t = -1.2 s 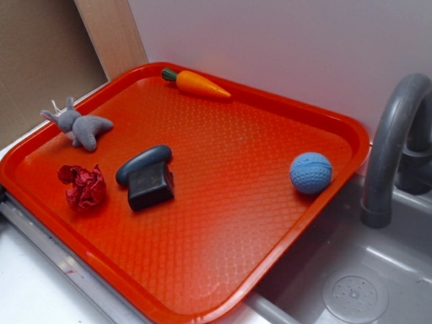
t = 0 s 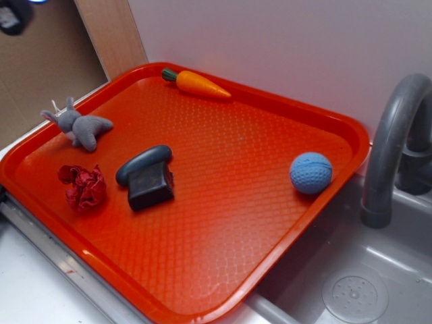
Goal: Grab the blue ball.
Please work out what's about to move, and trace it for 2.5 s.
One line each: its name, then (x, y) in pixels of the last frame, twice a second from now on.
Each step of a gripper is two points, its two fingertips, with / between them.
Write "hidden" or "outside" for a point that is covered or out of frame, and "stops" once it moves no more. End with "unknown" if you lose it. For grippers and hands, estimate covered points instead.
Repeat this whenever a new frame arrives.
robot's right gripper: (55, 7)/(39, 32) (150, 21)/(109, 51) (234, 71)/(191, 96) (282, 115)/(253, 141) (310, 159)/(280, 185) (315, 171)/(294, 193)

